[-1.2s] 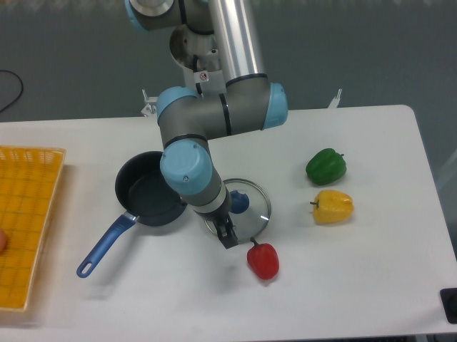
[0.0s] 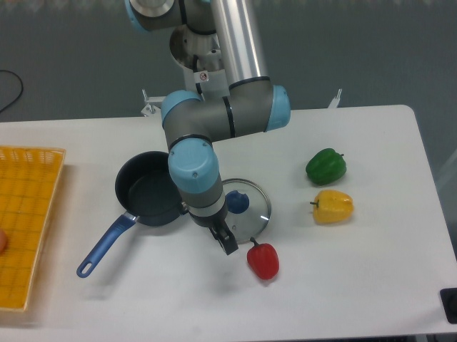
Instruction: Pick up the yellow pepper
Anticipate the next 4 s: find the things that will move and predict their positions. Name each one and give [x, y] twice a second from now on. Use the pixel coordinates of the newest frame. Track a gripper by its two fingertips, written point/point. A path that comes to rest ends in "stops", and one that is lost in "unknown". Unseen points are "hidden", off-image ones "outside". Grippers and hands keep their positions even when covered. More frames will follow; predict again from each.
yellow bell pepper: [333, 207] [333, 207] [333, 207] [333, 207] [333, 207] [333, 207] [329, 204] [326, 201] [303, 197]
gripper: [226, 248]/[206, 218] [269, 240]/[248, 209] [305, 235]/[291, 200] [325, 229]/[311, 195] [338, 220]/[326, 186] [339, 221]/[327, 187] [336, 216]/[328, 193] [339, 214]/[333, 195] [310, 203]/[303, 184]

